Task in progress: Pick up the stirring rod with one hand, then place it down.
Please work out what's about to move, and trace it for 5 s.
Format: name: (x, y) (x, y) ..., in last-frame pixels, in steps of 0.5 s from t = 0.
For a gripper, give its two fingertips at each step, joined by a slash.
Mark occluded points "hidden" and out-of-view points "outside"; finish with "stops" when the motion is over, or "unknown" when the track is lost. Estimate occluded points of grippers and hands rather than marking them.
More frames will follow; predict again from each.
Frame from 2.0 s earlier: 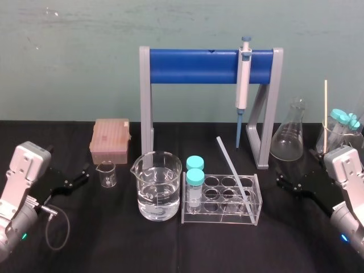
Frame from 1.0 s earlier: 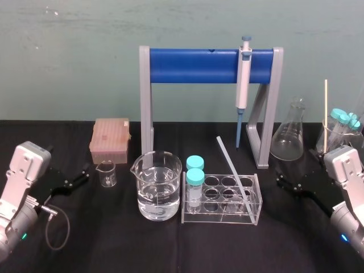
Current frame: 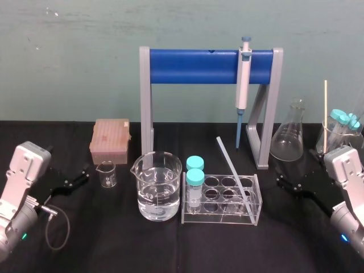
white stirring rod: (236, 180) (236, 180) (236, 180) (236, 180) (236, 180) (236, 180) (236, 180) (236, 179) (238, 179) (239, 178) (238, 163)
robot's right gripper: (276, 170)/(307, 155) (276, 170)/(307, 155) (275, 165)/(306, 148) (245, 159)/(273, 137) (219, 166)/(242, 143) (212, 168)/(234, 148) (213, 168)/(234, 148) (215, 164)/(230, 151) (221, 160)/(227, 155) (224, 159)/(226, 157) (224, 146)/(226, 144)

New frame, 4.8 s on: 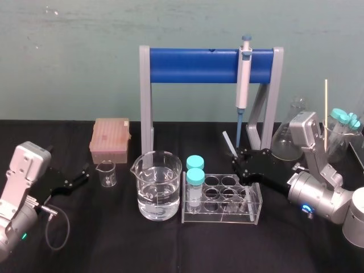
white stirring rod: (239, 176) (235, 144) (249, 134) (263, 124) stops
robot's right gripper: (226, 155)/(228, 154) (220, 121)/(222, 119) (239, 85)/(241, 83) (256, 99)/(258, 97) (257, 103)/(259, 101) stops

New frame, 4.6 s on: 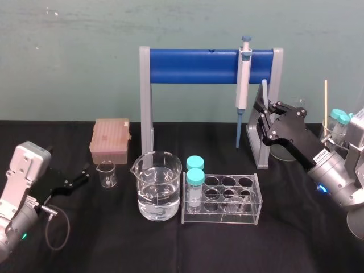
white stirring rod: (266, 124) (266, 124) (266, 124) (266, 124) (262, 124) (254, 131) (247, 142) (243, 150) (241, 159) (238, 170) (238, 172)
robot's right gripper: (256, 103)/(258, 101) (256, 103)/(258, 101) (256, 103)/(258, 101) (256, 103)/(258, 101) (250, 103)/(253, 101) (241, 114)/(243, 112) (234, 124)/(236, 122) (231, 131)/(233, 129) (228, 141)/(230, 140) (222, 154)/(223, 152) (221, 154)/(223, 153)

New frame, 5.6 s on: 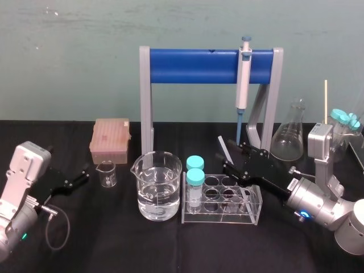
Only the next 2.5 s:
robot's right gripper: (215, 157)/(226, 146) (211, 162)/(230, 142) (237, 117)/(265, 98) (276, 136)/(305, 130) (275, 141)/(304, 136) (275, 141)/(304, 135)

